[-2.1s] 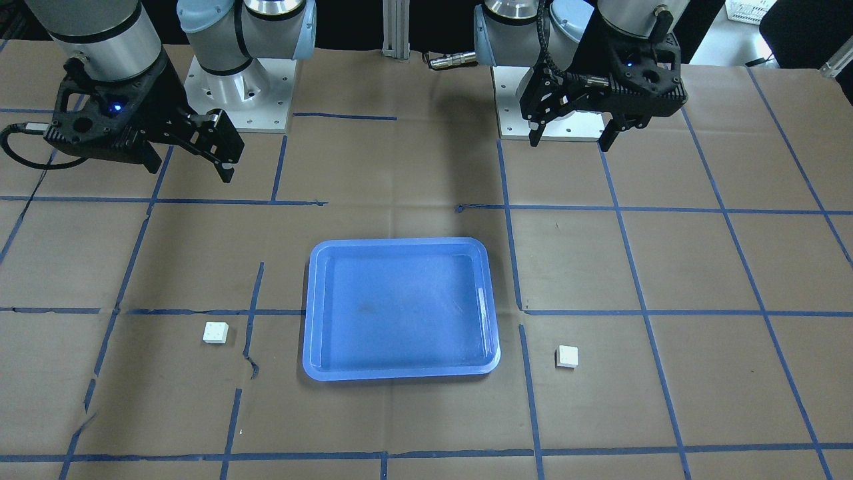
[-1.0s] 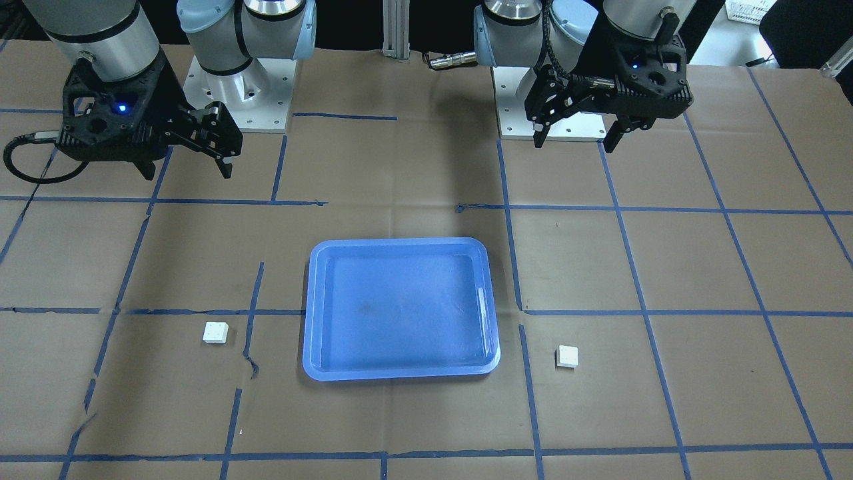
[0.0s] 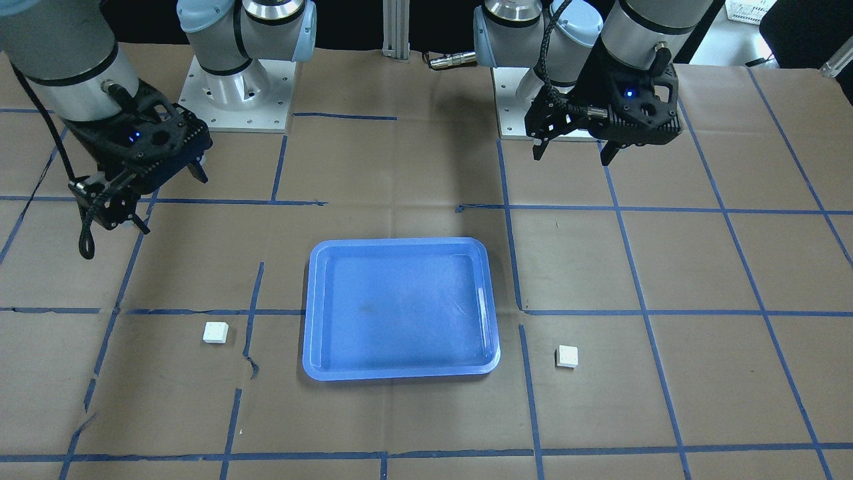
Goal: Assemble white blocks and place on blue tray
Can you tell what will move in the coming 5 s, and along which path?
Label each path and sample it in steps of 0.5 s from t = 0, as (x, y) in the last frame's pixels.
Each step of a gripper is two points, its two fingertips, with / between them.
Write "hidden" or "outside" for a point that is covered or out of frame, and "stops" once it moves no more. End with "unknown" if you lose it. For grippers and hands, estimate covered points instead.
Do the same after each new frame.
small white block: (566, 356) (566, 356) (566, 356) (566, 356) (566, 356) (566, 356) (547, 344) (524, 331) (504, 319) hidden hidden
robot's left gripper: (596, 175)/(536, 170) (586, 233)/(532, 207) (595, 316)/(558, 269) (592, 368)/(578, 316) (576, 381)/(573, 332) (567, 376)/(566, 331) (565, 363)/(565, 345) (562, 345)/(561, 326) (491, 323)/(491, 303) (438, 315)/(437, 297) (413, 325)/(411, 307)
robot's right gripper: (180, 193)/(135, 245) (136, 231)/(111, 290) (141, 286)/(125, 345) (169, 306)/(153, 363) (202, 321)/(186, 371) (219, 316)/(206, 364) (221, 316)/(210, 360) (221, 319)/(212, 356) (218, 325)/(213, 350) (216, 329)/(212, 348) (204, 325)/(198, 344)

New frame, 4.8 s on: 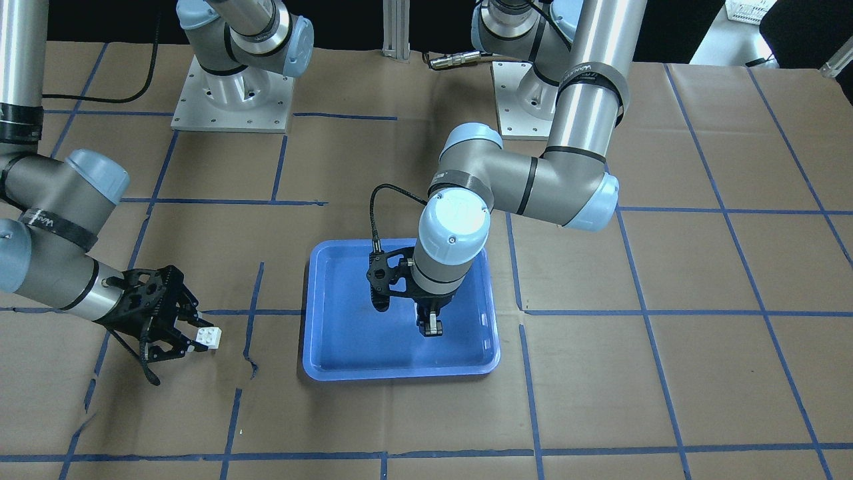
small white block: (208, 337) (207, 314) (207, 291) (229, 283) (255, 283) (283, 287) (340, 299) (373, 308) (379, 313) (383, 316) (385, 317)
robot's left gripper: (421, 322)/(419, 304) (410, 325)/(408, 308) (411, 330)/(408, 299) (414, 332)/(409, 286) (426, 314)/(418, 266) (482, 276)/(463, 226) (539, 236)/(505, 189) (572, 211)/(521, 176) (580, 199)/(522, 178) (597, 195)/(535, 190) (598, 190)/(537, 188)
robot's right gripper: (210, 330)/(205, 348) (200, 307)/(194, 327) (217, 281)/(211, 301) (234, 275)/(230, 294) (250, 274)/(247, 293) (278, 280)/(274, 299) (346, 295)/(343, 313) (381, 299)/(380, 317) (383, 303)/(382, 321) (385, 311)/(384, 328) (386, 311)/(385, 328)

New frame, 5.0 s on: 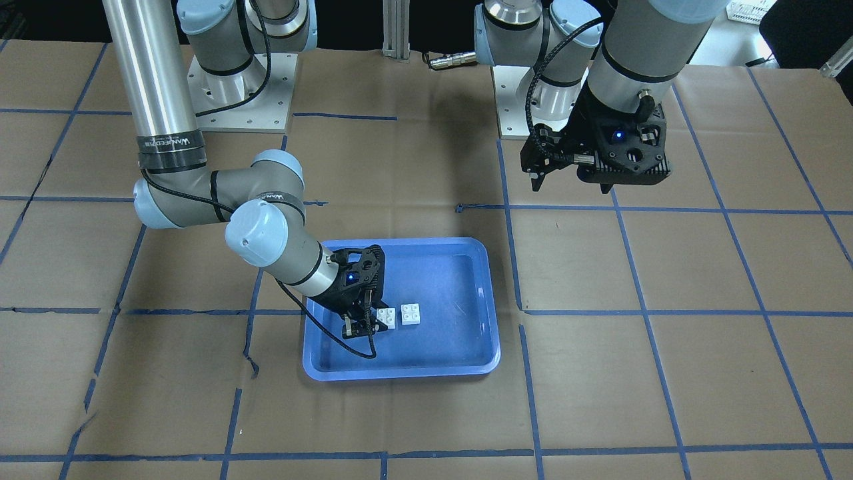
robot's left gripper: (599, 190)/(537, 188) (601, 193)/(539, 191) (606, 192)/(543, 191) (614, 203)/(549, 201) (615, 202)/(550, 201) (615, 201)/(550, 200) (615, 202)/(550, 201) (615, 202)/(550, 201) (615, 202)/(551, 201) (617, 203)/(553, 202) (623, 203)/(558, 203)
robot's right gripper: (386, 311)/(385, 328) (389, 311)/(388, 329) (393, 309)/(392, 327) (395, 308)/(394, 325) (395, 307)/(393, 324) (395, 307)/(393, 324) (395, 307)/(393, 325) (395, 305)/(393, 326) (393, 300)/(391, 332) (375, 288)/(368, 334) (331, 265)/(308, 313)

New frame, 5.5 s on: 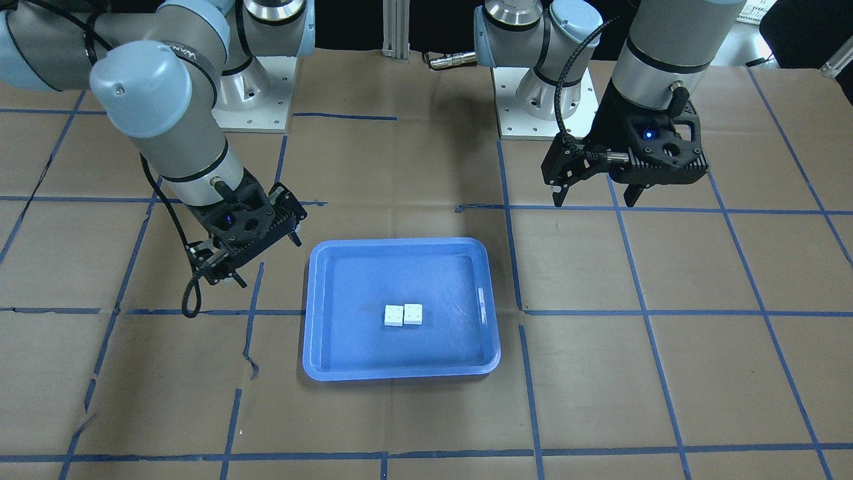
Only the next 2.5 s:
robot's right gripper: (298, 246)/(249, 284) (255, 222)/(185, 241) (208, 184)/(133, 187) (204, 181)/(134, 170) (216, 179)/(150, 165) (225, 174)/(160, 161)

